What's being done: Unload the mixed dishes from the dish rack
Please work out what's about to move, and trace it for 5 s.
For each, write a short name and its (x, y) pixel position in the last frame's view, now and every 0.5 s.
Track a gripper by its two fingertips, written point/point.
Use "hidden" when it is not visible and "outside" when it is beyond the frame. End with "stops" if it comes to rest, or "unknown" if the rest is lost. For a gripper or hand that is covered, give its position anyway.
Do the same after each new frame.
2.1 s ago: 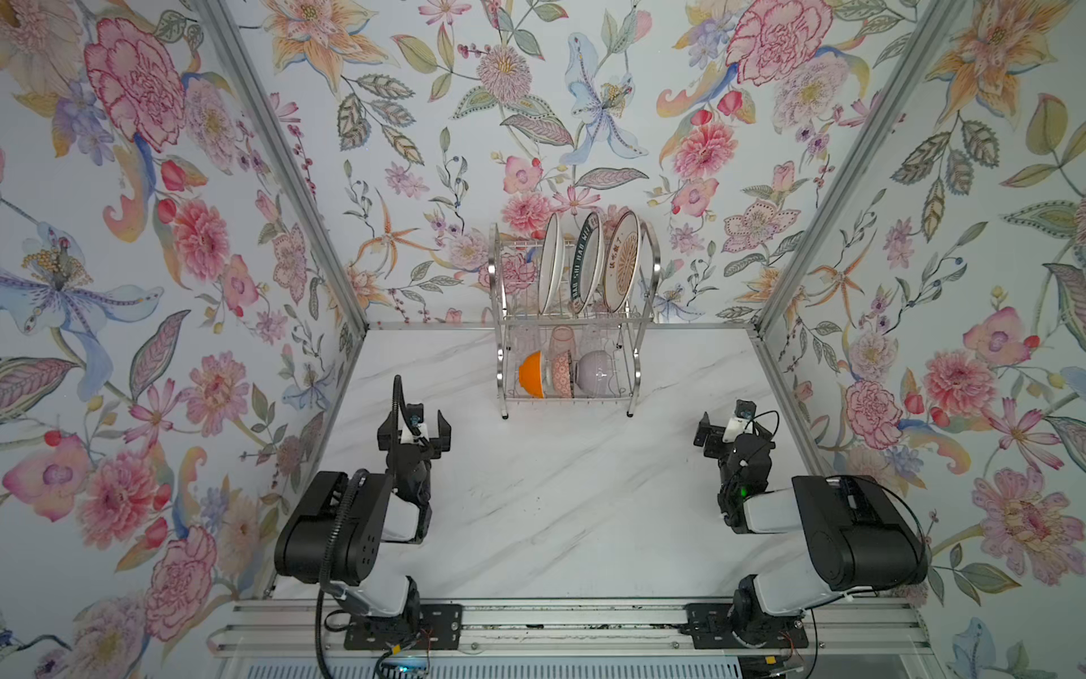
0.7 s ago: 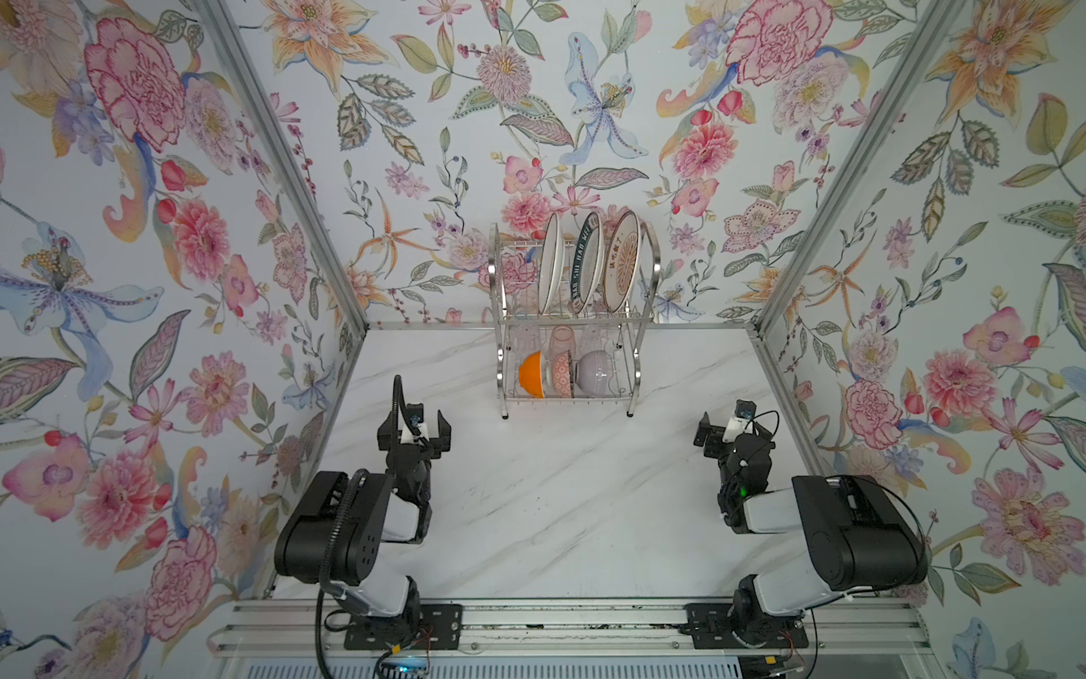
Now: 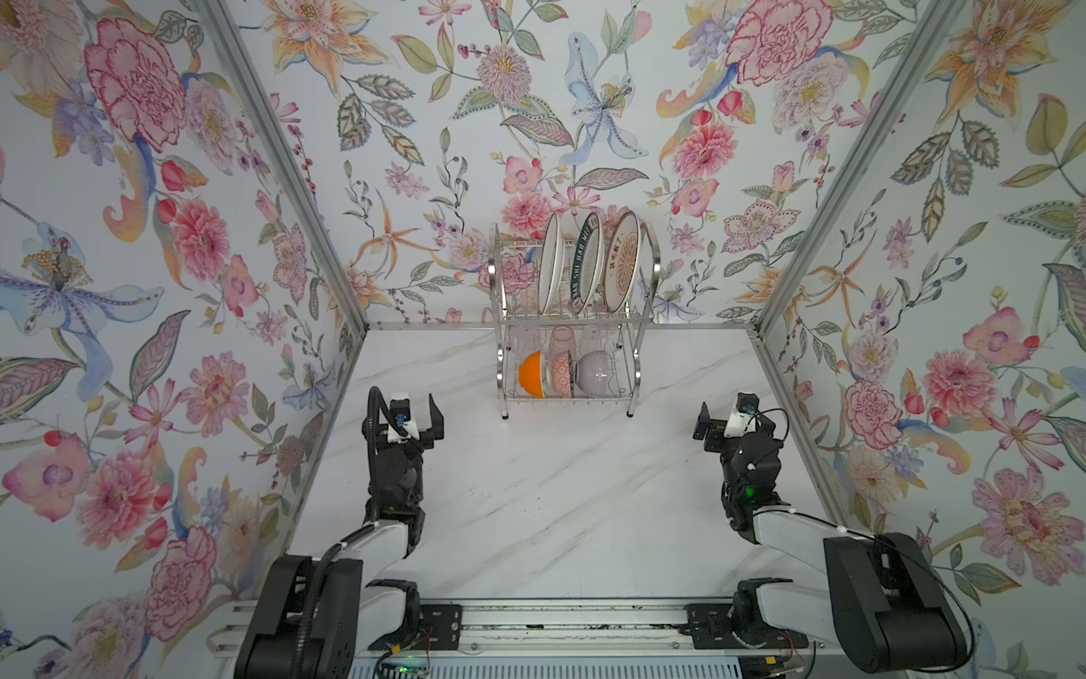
robot's left gripper: (380, 400)/(430, 396) (399, 356)/(451, 363) (476, 370)/(518, 389) (491, 380)/(531, 401) (497, 388)/(535, 412) (498, 389)/(536, 412) (504, 392)/(541, 415) stops
robot's right gripper: (704, 405)/(751, 409) (691, 396)/(736, 395) (641, 414)/(671, 401) (615, 401)/(632, 393) (600, 383)/(615, 378) (593, 378)/(607, 373) (586, 377)/(600, 372) (581, 376)/(593, 370) (578, 377)/(589, 372) stops

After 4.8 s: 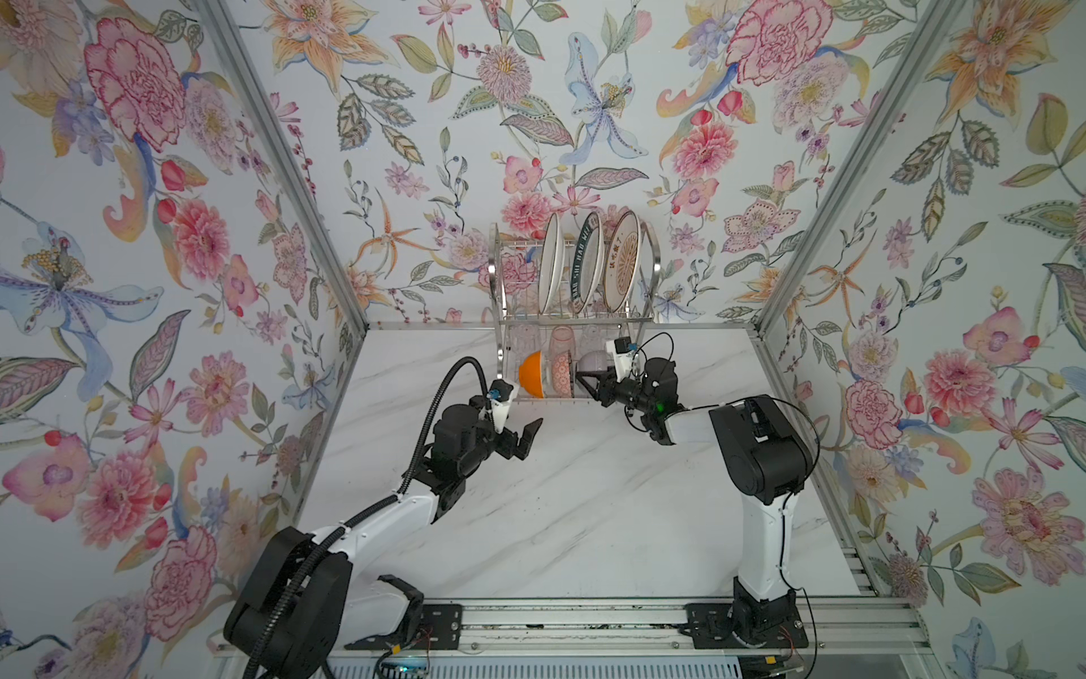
lavender bowl: (594, 370) (594, 370) (594, 370) (594, 372) (595, 370) (598, 367) (601, 357) (604, 353) (613, 359) (615, 375) (611, 404)
robot's left gripper: (505, 398)/(541, 421) (506, 398)/(542, 421) (504, 397)/(541, 420) (505, 397)/(542, 420) (506, 397)/(542, 420) (508, 396)/(544, 420) (508, 397)/(545, 421) (507, 399)/(544, 422) (502, 390)/(541, 414) (486, 382)/(529, 404) (432, 375)/(478, 384)
robot's right gripper: (576, 374)/(583, 371) (578, 374)/(584, 371) (577, 375)/(581, 373) (577, 376)/(580, 375) (581, 372)/(583, 371) (585, 366)/(586, 365) (586, 361)/(587, 360) (591, 346)/(592, 345) (595, 362)/(596, 360) (597, 386)/(601, 383) (577, 415)/(581, 410)

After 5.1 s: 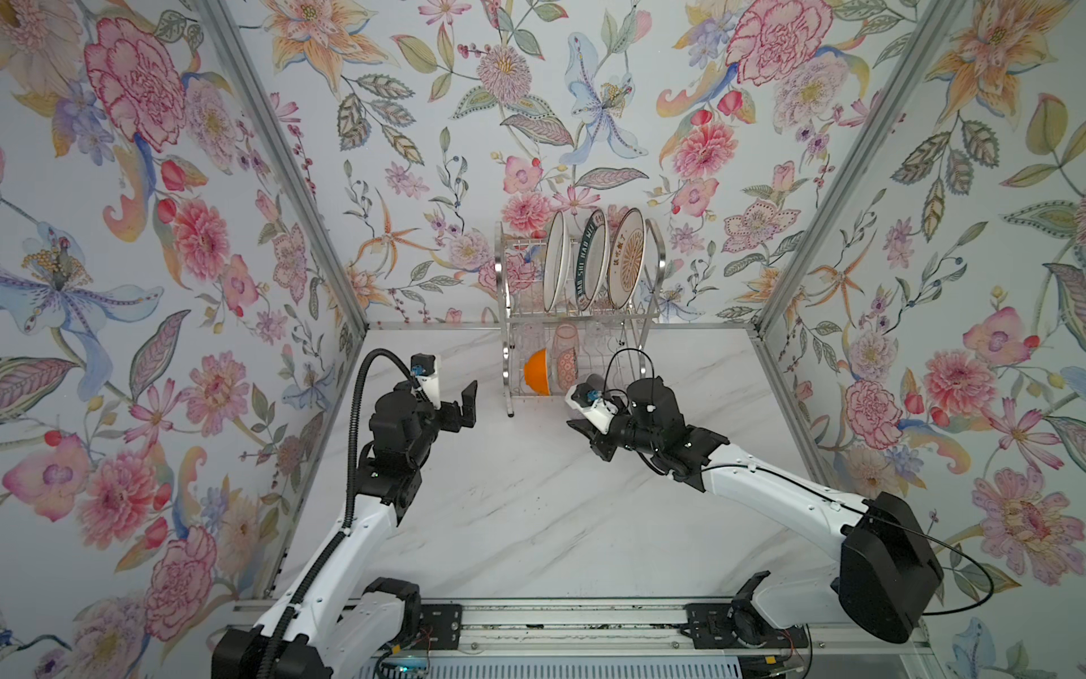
lavender bowl: (611, 411) hidden hidden hidden (512, 451) stops
robot's left gripper: (428, 376)/(475, 383) (406, 385)/(451, 383) (391, 389)/(437, 383) (390, 390)/(435, 384) (390, 392)/(435, 386) (390, 392)/(435, 386) (390, 394)/(435, 387) (392, 393)/(437, 388) (406, 374)/(452, 379) (434, 373)/(476, 392) (478, 390)/(513, 419)
robot's right gripper: (569, 422)/(571, 417) (532, 459)/(533, 453) (522, 473)/(522, 466) (520, 472)/(520, 466) (517, 479)/(516, 473) (513, 484)/(511, 473) (513, 494)/(510, 474) (506, 489)/(505, 460) (510, 456)/(519, 428) (549, 413)/(566, 395) (579, 384)/(595, 376)

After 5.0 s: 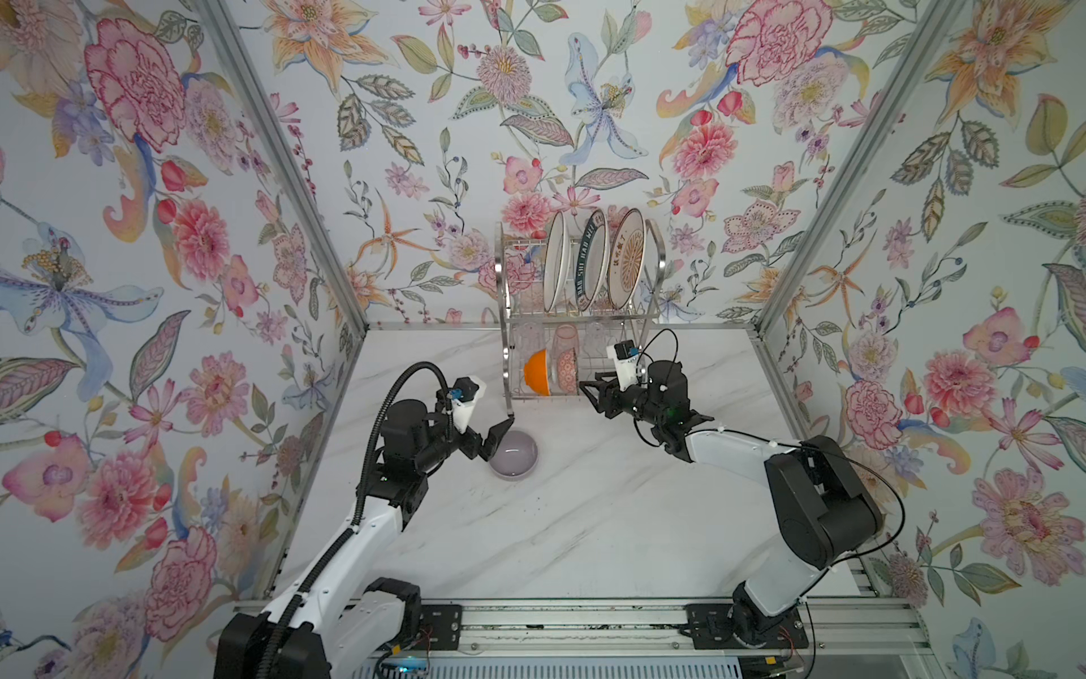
robot's right gripper: (579, 384)/(595, 376) (572, 380)/(584, 374) (565, 378)/(574, 374) (560, 373)/(566, 370) (559, 372)/(563, 370) (561, 369)/(563, 368) stops

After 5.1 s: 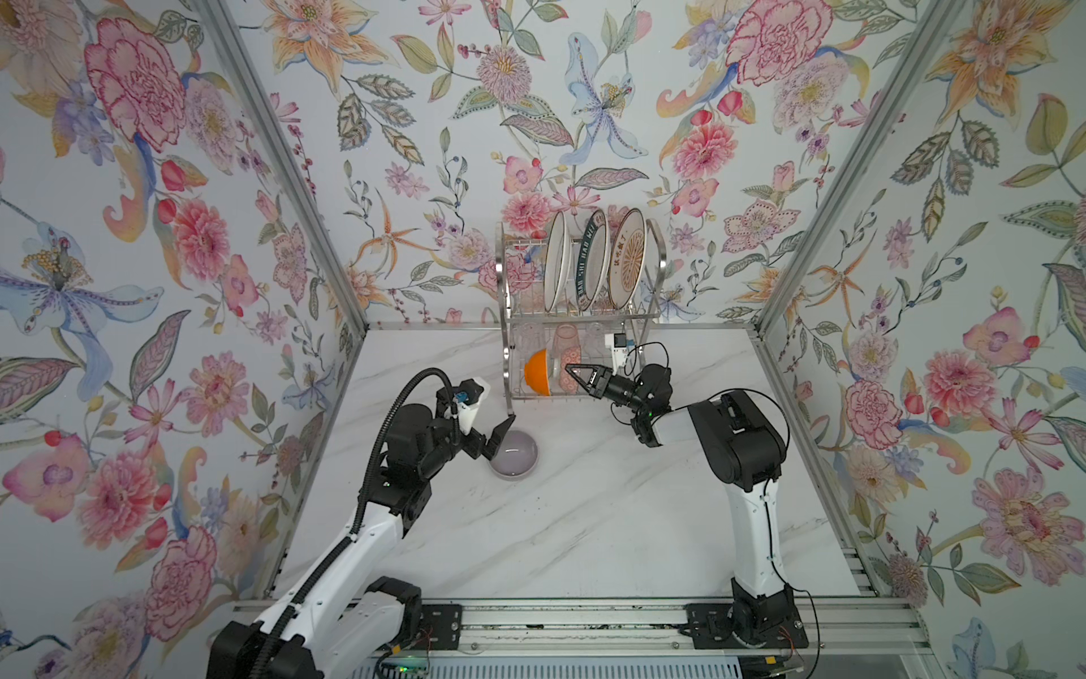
pink bowl with patterned interior: (572, 363) (584, 362) (591, 370) (579, 387) (545, 415) (520, 431) (507, 438) (507, 441) stops
robot's left gripper: (477, 387)/(514, 417) (470, 378)/(510, 404) (447, 365)/(494, 384) (415, 358)/(463, 368) (401, 368)/(448, 372) (389, 376)/(434, 375) stops
robot's right gripper: (567, 366)/(567, 366) (579, 368)/(580, 367) (596, 376)/(597, 375) (569, 404)/(571, 402) (537, 446)/(538, 443) (515, 462)/(515, 458) (508, 470)/(508, 467) (510, 472)/(510, 468) (509, 474)/(508, 466) (507, 477)/(507, 462) (500, 459)/(503, 439)

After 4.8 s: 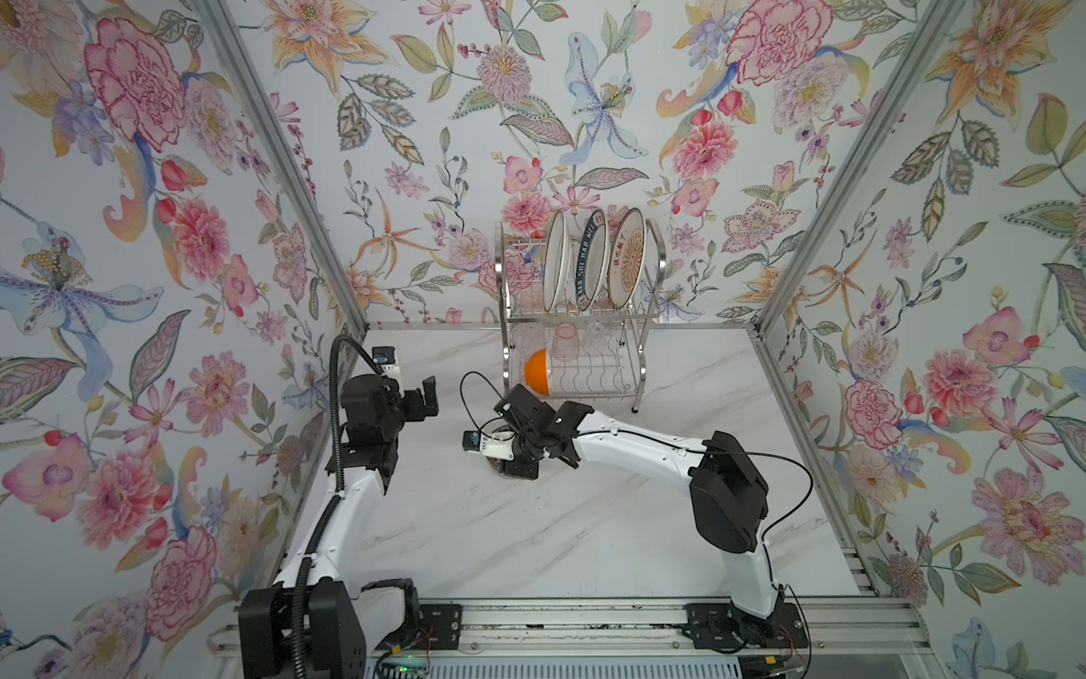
robot's left gripper: (386, 381)/(432, 379) (394, 369)/(440, 372) (416, 367)/(459, 379) (452, 385)/(490, 407) (454, 394)/(492, 418) (455, 399)/(492, 423) stops
robot's right gripper: (500, 471)/(502, 452) (510, 431)/(518, 412) (544, 399)/(558, 387) (554, 383)/(565, 376) (544, 378)/(555, 372) (538, 376)/(548, 372) (533, 374)/(540, 372) (533, 374)/(537, 373) (532, 372)/(534, 372) stops

